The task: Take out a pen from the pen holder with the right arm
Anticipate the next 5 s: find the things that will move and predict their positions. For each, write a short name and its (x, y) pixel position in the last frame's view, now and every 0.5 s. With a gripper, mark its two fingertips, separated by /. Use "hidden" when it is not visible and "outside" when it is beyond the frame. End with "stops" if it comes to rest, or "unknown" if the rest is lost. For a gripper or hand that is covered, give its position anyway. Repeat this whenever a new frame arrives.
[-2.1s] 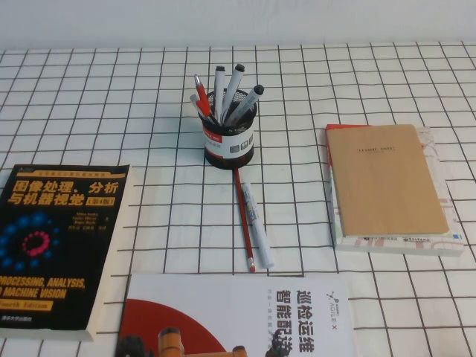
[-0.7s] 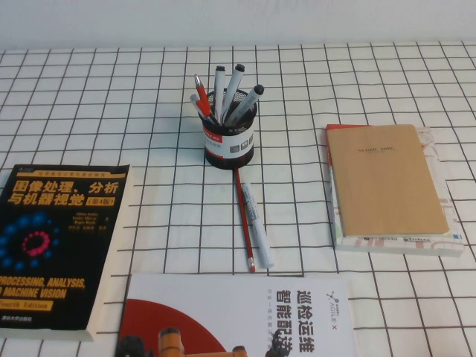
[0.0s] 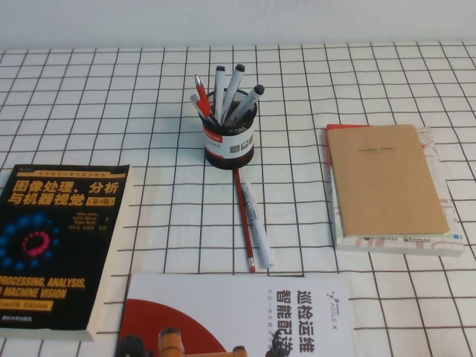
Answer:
right gripper: outside outside outside (335, 148)/(366, 139) (272, 109)/(304, 108) (242, 106)/(272, 100) (242, 101)/(271, 96) (242, 96)/(270, 92) (242, 94)/(267, 92) (245, 89)/(260, 91) (247, 88)/(260, 90)

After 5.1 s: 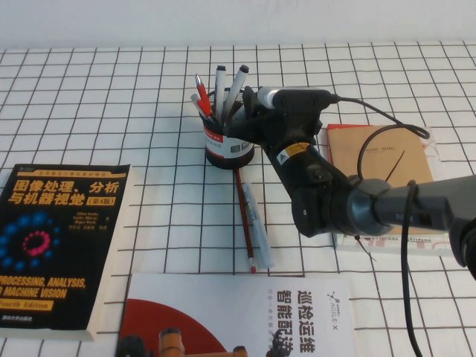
white marker with black cap: (239, 116) (236, 94) (241, 81) (265, 151) (275, 205) (270, 220) (271, 218) (272, 221) (292, 215) (308, 210) (308, 210)
right gripper: (248, 88)/(260, 90) (245, 62)/(258, 65) (242, 42)/(257, 41) (256, 108)/(276, 105) (261, 166)/(281, 162) (254, 186)/(272, 181) (251, 186)/(269, 181) (245, 190)/(263, 187) (260, 155)/(280, 150) (322, 168)/(344, 169) (439, 257)/(465, 279)

